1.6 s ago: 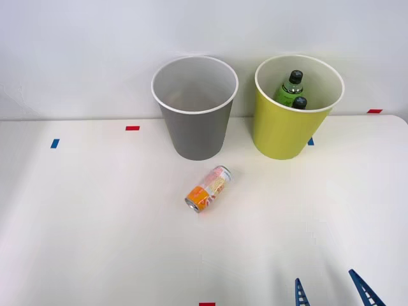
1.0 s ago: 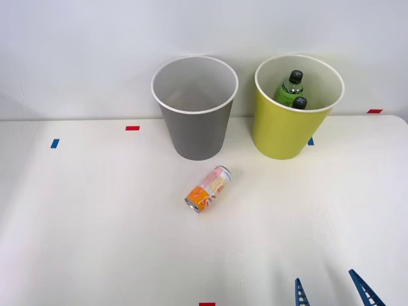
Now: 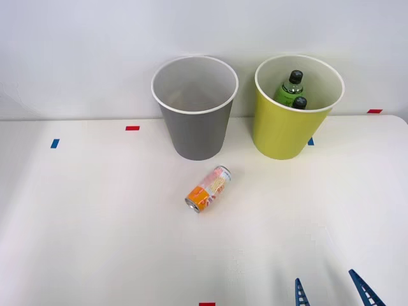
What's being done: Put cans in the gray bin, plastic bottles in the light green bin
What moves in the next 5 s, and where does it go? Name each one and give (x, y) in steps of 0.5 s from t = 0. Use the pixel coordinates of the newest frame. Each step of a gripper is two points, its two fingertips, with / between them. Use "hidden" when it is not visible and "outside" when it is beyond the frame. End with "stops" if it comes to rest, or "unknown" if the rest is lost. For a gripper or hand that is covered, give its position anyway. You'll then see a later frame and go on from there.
robot's right gripper: (300, 282)/(350, 274) (300, 282)/(350, 274) (300, 282)/(350, 274) (300, 282)/(350, 274) (300, 282)/(350, 274) (306, 270)/(353, 265) (307, 237)/(353, 229) (288, 210)/(328, 202) (271, 211)/(308, 196) (272, 207)/(314, 202) (257, 192)/(299, 202)

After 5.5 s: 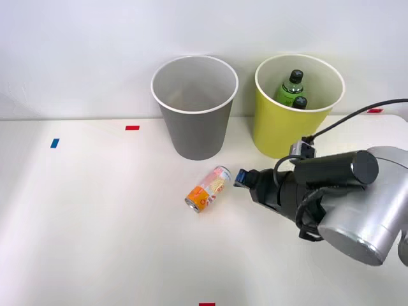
orange and pink drink can: (208, 189) (208, 189) (208, 189) (208, 189) (208, 189) (208, 189) (208, 189) (208, 189) (212, 191) (218, 193) (222, 176)
robot's right gripper: (238, 184)/(275, 203) (222, 178)/(253, 206) (216, 175)/(246, 202) (207, 170)/(235, 197) (211, 168)/(236, 196) (211, 168)/(236, 196) (212, 172)/(239, 198) (208, 173)/(234, 199) (216, 180)/(225, 188) (224, 184)/(224, 184) (224, 167)/(225, 167)

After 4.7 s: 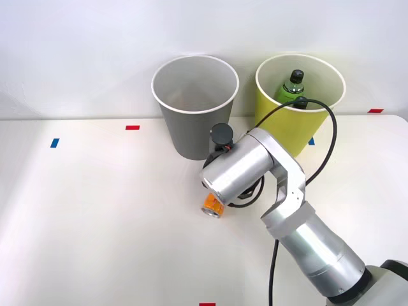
orange and pink drink can: (221, 191) (224, 163) (228, 134) (212, 70) (197, 37) (189, 38) (189, 34) (208, 94) hidden hidden hidden
robot's right gripper: (226, 182)/(226, 182) (224, 150)/(224, 150) (228, 121)/(228, 121) (217, 48)/(218, 48) (197, 12)/(198, 12) (188, 22)/(189, 22) (187, 18)/(191, 18) (167, 16)/(209, 16) (175, 13)/(221, 11) (225, 24)/(266, 33) (283, 92)/(318, 94)

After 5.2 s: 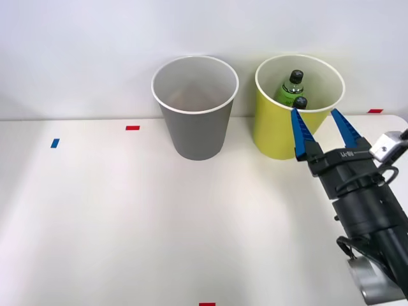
robot's right gripper: (296, 112)/(333, 112) (324, 137)/(360, 143) (324, 179)/(369, 180) (303, 211)/(348, 203) (281, 231)/(325, 217) (273, 253)/(317, 236) (271, 268)/(317, 253) (275, 274)/(321, 261) stops

